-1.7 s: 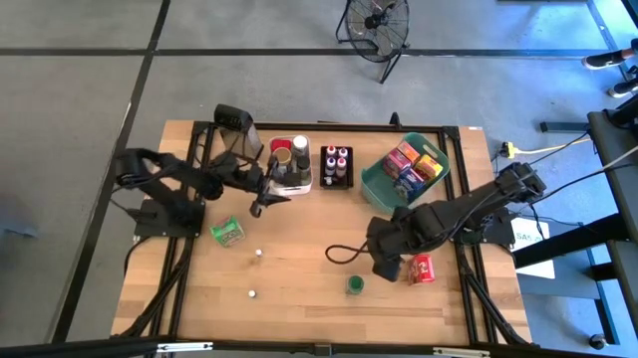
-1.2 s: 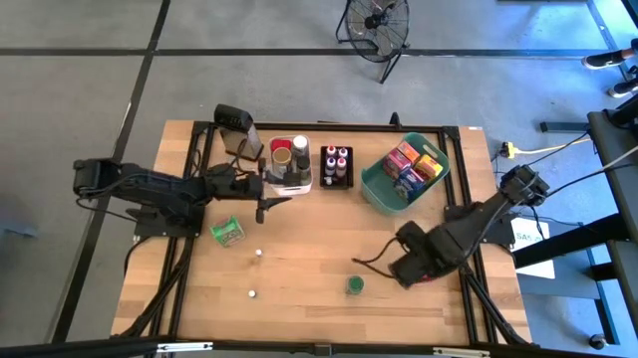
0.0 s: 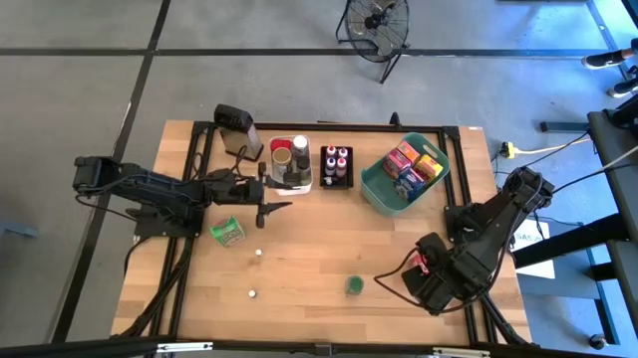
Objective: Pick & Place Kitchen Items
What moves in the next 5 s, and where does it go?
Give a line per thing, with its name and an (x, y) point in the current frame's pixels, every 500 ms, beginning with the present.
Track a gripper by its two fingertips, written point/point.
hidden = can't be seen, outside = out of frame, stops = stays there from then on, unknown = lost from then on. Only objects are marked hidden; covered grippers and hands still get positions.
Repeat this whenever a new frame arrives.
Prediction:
robot's right gripper: (421, 273)/(442, 263) (419, 270)/(440, 262) (417, 270)/(438, 261) (415, 272)/(436, 264) (416, 271)/(437, 263) (418, 270)/(440, 263) (415, 269)/(437, 263) (413, 270)/(434, 264) (413, 272)/(434, 265) (414, 273)/(429, 267) (418, 271)/(427, 265)

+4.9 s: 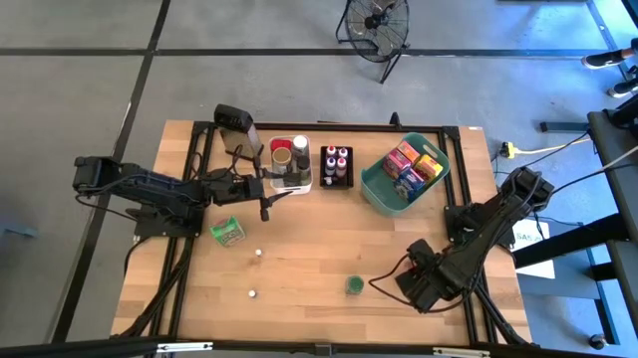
red carton: (421, 270) hidden hidden hidden hidden (387, 174) stops
robot's left gripper: (291, 177)/(293, 191) (291, 177)/(293, 191) (291, 178)/(293, 191) (291, 179)/(293, 192) (291, 180)/(293, 193) (291, 180)/(293, 193) (291, 180)/(293, 193) (291, 180)/(293, 193) (291, 180)/(293, 193) (292, 208)/(295, 223) (317, 250)/(321, 266)
robot's right gripper: (417, 273)/(427, 267) (411, 245)/(419, 237) (397, 196)/(404, 188) (387, 177)/(394, 170) (389, 179)/(395, 173) (387, 180)/(393, 174) (383, 182)/(392, 173) (379, 179)/(391, 168) (383, 172)/(397, 160) (374, 230)/(383, 210) (378, 251)/(384, 230)

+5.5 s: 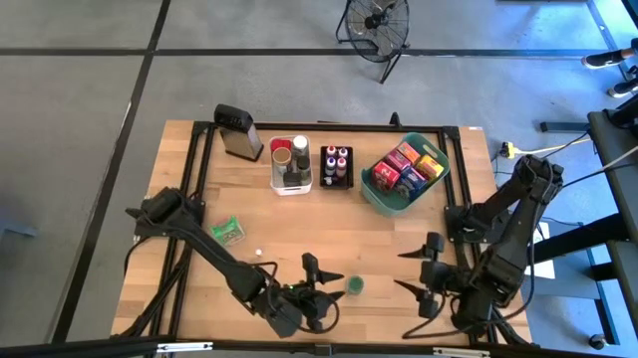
robot's left gripper: (344, 276)/(345, 291) (345, 273)/(347, 288) (346, 275)/(348, 291) (349, 273)/(351, 297) (355, 274)/(356, 297) (361, 273)/(362, 296) (361, 274)/(362, 297) (359, 276)/(360, 299) (361, 275)/(362, 298) (360, 270)/(362, 292) (360, 272)/(361, 292)

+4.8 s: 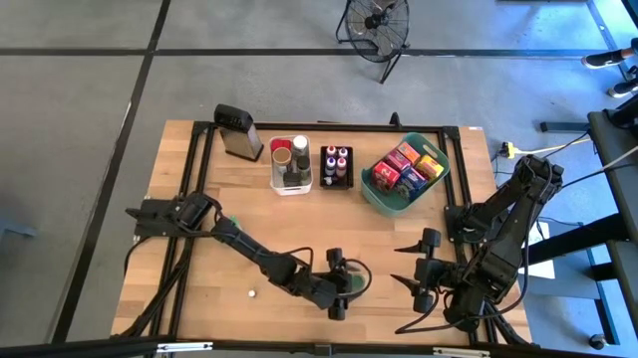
green-lidded spice jar: (356, 283) (356, 283) (309, 235) (262, 188) hidden hidden hidden hidden hidden (283, 178) (283, 178)
robot's left gripper: (360, 271)/(361, 293) (360, 274)/(361, 289) (329, 230)/(334, 244) (258, 174)/(270, 182) (259, 167)/(271, 175) (271, 156)/(282, 164) (285, 161)/(296, 169) (286, 164)/(298, 175) (294, 169)/(304, 184) (289, 240)/(288, 259) (280, 270)/(279, 289)

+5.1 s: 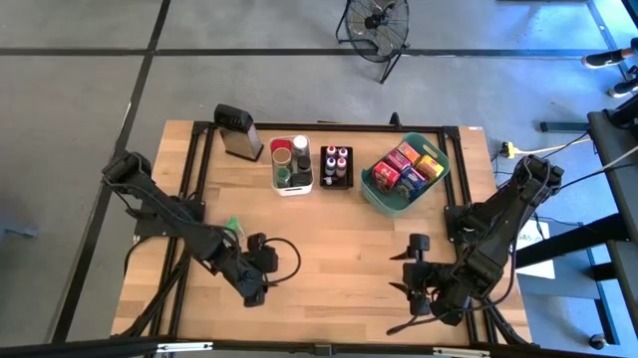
robot's left gripper: (278, 266)/(277, 285) (275, 263)/(275, 282) (264, 256)/(265, 274) (260, 249)/(261, 267) (261, 243)/(261, 262) (258, 244)/(257, 262) (260, 243)/(260, 260) stops
robot's right gripper: (390, 283)/(391, 260) (381, 284)/(380, 260) (386, 297)/(383, 273) (383, 301)/(381, 277) stops

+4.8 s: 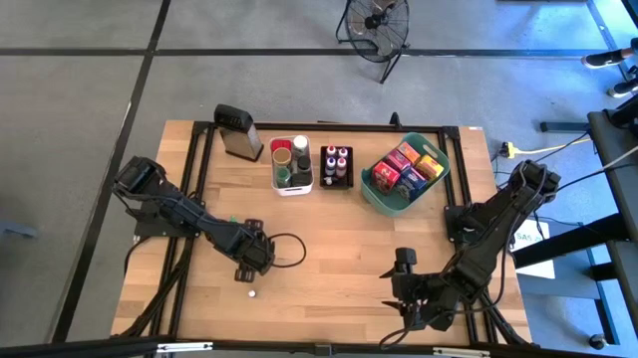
robot's left gripper: (261, 246)/(258, 260) (263, 248)/(262, 253) (280, 237)/(279, 241) (315, 185)/(314, 189) (342, 182)/(340, 186) (341, 178)/(340, 181) (343, 180)/(342, 184) (345, 179)/(343, 183) (345, 179)/(344, 183) (345, 179)/(344, 185) (350, 176)/(348, 186)
robot's right gripper: (383, 302)/(380, 278) (381, 303)/(379, 280) (380, 305)/(377, 282) (400, 319)/(398, 293) (401, 298)/(402, 275) (403, 287)/(404, 265) stops

